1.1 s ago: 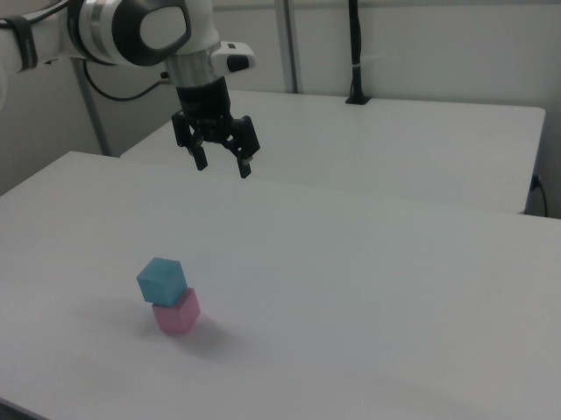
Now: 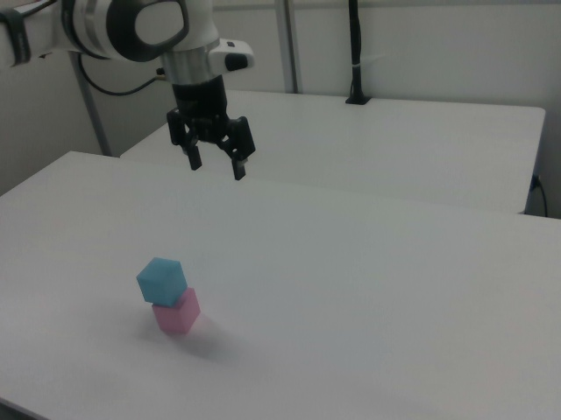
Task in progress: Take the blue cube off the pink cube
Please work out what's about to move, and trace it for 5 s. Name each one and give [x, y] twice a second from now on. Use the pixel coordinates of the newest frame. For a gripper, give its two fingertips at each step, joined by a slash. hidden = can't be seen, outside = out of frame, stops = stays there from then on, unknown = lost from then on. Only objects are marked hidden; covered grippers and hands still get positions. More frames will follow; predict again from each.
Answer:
blue cube: [162, 282] [162, 282] [162, 282] [162, 282] [162, 282] [162, 282] [181, 266] [202, 247] [233, 245] [270, 251] [306, 257]
gripper: [239, 177]/[199, 169] [186, 213]/[145, 204] [180, 236]/[138, 229] [182, 257]/[142, 252] [179, 269]/[138, 265] [173, 281]/[143, 279] [178, 269]/[155, 267] [202, 244]/[179, 242] [244, 246]/[223, 244] [285, 247]/[264, 246] [315, 257]/[294, 255]

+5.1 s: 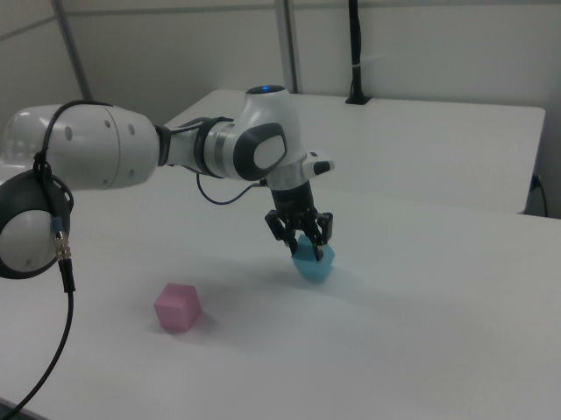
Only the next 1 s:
blue cube: [313, 258] [323, 256] [327, 255]
gripper: [320, 258]/[299, 257] [335, 259]/[301, 258] [339, 231]/[302, 230]

